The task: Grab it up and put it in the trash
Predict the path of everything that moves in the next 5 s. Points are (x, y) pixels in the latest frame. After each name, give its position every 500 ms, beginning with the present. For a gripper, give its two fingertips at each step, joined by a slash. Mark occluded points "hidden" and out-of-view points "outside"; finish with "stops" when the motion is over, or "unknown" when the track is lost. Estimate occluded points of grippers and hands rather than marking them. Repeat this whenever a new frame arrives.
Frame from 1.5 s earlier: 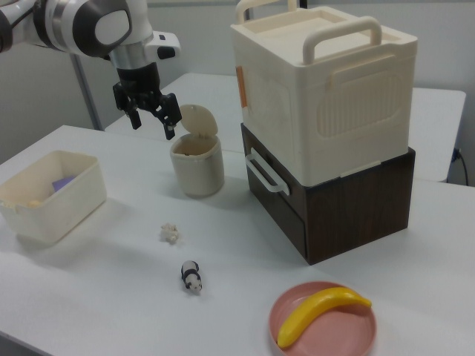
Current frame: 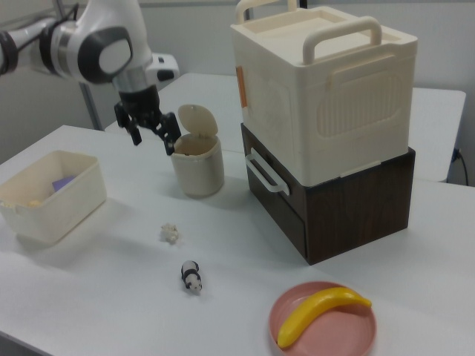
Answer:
crumpled white paper ball: (170, 234) (170, 234) (170, 234) (170, 233) (174, 231) (177, 229) (180, 214) (183, 192) (183, 146) hidden hidden
gripper: (172, 154)/(142, 145) (172, 186)/(142, 178) (183, 212)/(154, 205) (185, 230)/(156, 223) (183, 235)/(157, 230) (179, 234)/(171, 233) (177, 232)/(175, 232) (182, 198)/(180, 198) (183, 148)/(180, 147) (181, 134)/(179, 134) (189, 139)/(178, 139)

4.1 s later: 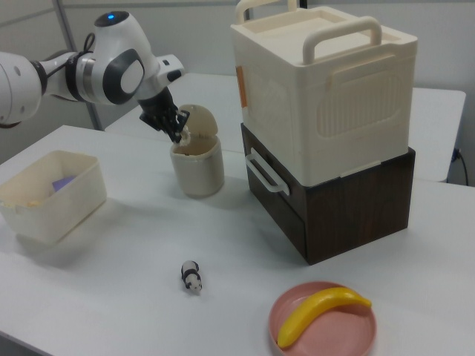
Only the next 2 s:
gripper: (180, 140)/(178, 140) (183, 137)/(181, 137) (192, 138)/(175, 139) (194, 133)/(165, 133) (169, 135)/(137, 133)

